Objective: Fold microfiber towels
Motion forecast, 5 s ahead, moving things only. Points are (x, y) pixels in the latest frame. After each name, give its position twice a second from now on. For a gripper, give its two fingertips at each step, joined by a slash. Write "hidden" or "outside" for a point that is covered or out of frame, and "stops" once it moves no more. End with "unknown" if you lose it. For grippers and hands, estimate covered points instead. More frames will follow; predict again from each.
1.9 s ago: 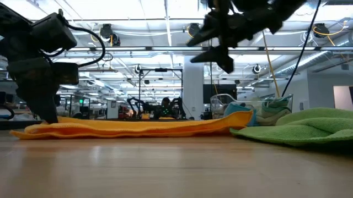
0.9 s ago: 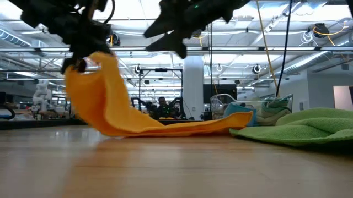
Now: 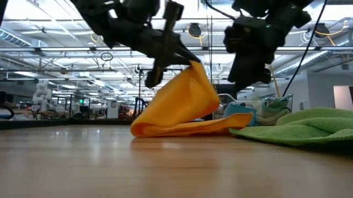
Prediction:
orange microfiber towel: (185, 109) (190, 114) (196, 118) (201, 123) (202, 123) (192, 123) (171, 120) (163, 116) (156, 112) (150, 111) (143, 114)
robot's left gripper: (197, 63)/(197, 62) (221, 84)/(222, 82) (215, 95)/(223, 81) (162, 92)/(175, 81) (142, 123)/(164, 111) (172, 136)/(175, 134) (112, 107)/(112, 107) (120, 93)/(120, 93) (125, 89)/(125, 89) (146, 82)/(147, 82) (134, 102)/(135, 101)
robot's right gripper: (228, 82)/(233, 91) (253, 85)/(257, 92) (254, 86)/(257, 93) (231, 66)/(236, 77) (233, 65)/(236, 76) (231, 57)/(230, 70) (211, 53)/(212, 66) (200, 63)/(201, 76) (166, 102)/(166, 103) (166, 129)/(166, 130) (189, 115)/(189, 116)

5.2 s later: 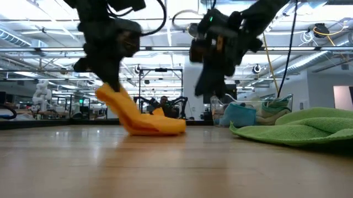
orange microfiber towel: (140, 115) (127, 115) (115, 114) (110, 114) (129, 108) (147, 89) (142, 95) (154, 114) (158, 114) (156, 112) (156, 110)
robot's left gripper: (117, 93)/(117, 93) (65, 97)/(65, 97) (89, 93)/(88, 93) (99, 92)/(99, 92) (107, 92)/(107, 92) (117, 87)/(117, 87) (126, 38)/(126, 37) (144, 100)/(144, 100) (148, 93)/(148, 93) (142, 89)/(142, 89) (140, 85)/(140, 85)
robot's right gripper: (196, 94)/(197, 97) (162, 68)/(165, 80) (131, 80)/(132, 93) (127, 87)/(128, 100) (134, 92)/(134, 93) (147, 83)/(147, 83) (148, 32)/(148, 32) (173, 109)/(173, 109) (176, 109)/(176, 109) (179, 101)/(179, 101) (182, 97)/(182, 95)

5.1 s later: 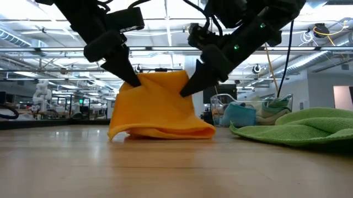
orange microfiber towel: (156, 109) (153, 109) (150, 108) (148, 107) (159, 112) (165, 119) (166, 123) (167, 126) (168, 126) (170, 126) (172, 124)
robot's left gripper: (139, 86)/(139, 86) (137, 87)/(137, 87) (140, 88)/(140, 88) (131, 93)/(131, 93) (134, 115)/(134, 116) (145, 101)/(141, 104) (140, 62)/(143, 53) (159, 103)/(162, 94) (158, 112)/(163, 101) (154, 135)/(163, 126) (164, 139)/(164, 139)
robot's right gripper: (181, 96)/(182, 95) (201, 84)/(203, 91) (177, 118)/(177, 118) (173, 128)/(174, 128) (188, 128)/(188, 128) (211, 90)/(211, 90) (184, 84)/(184, 84) (192, 123)/(192, 123) (211, 78)/(211, 78) (217, 64)/(217, 64) (217, 64)/(217, 64)

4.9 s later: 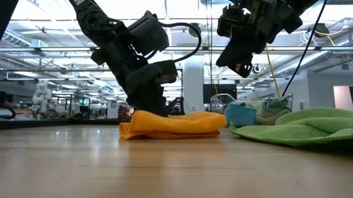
orange microfiber towel: (172, 125) (176, 93) (187, 57) (196, 30) (200, 34) (223, 50) (249, 69) (254, 76) (238, 79) (234, 86) (234, 91)
robot's left gripper: (163, 140)/(164, 138) (176, 94)/(176, 93) (185, 45)/(185, 43) (192, 23)/(192, 21) (193, 29)/(194, 23) (164, 43)/(173, 27) (159, 46)/(166, 33) stops
robot's right gripper: (218, 63)/(218, 63) (213, 62)/(214, 68) (203, 19)/(199, 50) (208, 7)/(201, 33) (206, 19)/(205, 21) (221, 34)/(221, 36) (251, 60)/(251, 61) (256, 66)/(257, 66) (239, 74)/(239, 74) (237, 77)/(237, 77) (235, 86)/(238, 89)

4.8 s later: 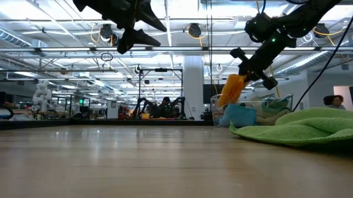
orange microfiber towel: (233, 90) (236, 92) (238, 94) (239, 94) (240, 96) (240, 98) (239, 99) (236, 99) stops
robot's left gripper: (160, 45)/(166, 32) (161, 44)/(165, 30) (161, 43)/(165, 29) (161, 43)/(165, 29) (160, 42)/(165, 27) (160, 42)/(166, 27) (164, 38)/(169, 23) (165, 35)/(171, 20) (166, 33)/(172, 18) (180, 32)/(187, 19) (222, 80)/(234, 66)
robot's right gripper: (238, 83)/(238, 84) (240, 88)/(247, 94) (243, 89)/(251, 95) (252, 79)/(259, 82) (251, 80)/(256, 82) (259, 84)/(262, 84) (252, 101)/(252, 101) (252, 93)/(252, 93) (235, 108)/(235, 108) (240, 79)/(240, 79) (251, 46)/(251, 46)

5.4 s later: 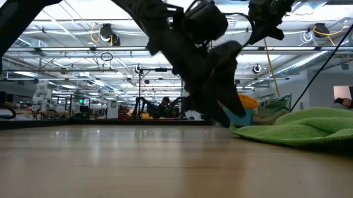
green microfiber towel: (304, 128) (303, 129) (225, 108) (173, 89) (151, 85) (135, 90) (120, 97) (119, 97) (129, 88) (139, 79) (145, 73)
robot's left gripper: (230, 118)/(242, 108) (239, 128)/(239, 127) (214, 46)/(214, 46) outside outside outside (120, 4)/(120, 3) (91, 32)/(91, 31) (86, 36)/(86, 35) (99, 32)/(99, 31) outside
robot's right gripper: (251, 44)/(251, 44) (244, 38)/(244, 38) (241, 27)/(241, 28) outside/(213, 11) (192, 23)/(187, 40) (203, 58)/(202, 72) (194, 80)/(192, 94) (140, 89)/(140, 104) (140, 117)/(142, 125) (149, 63)/(149, 64) outside

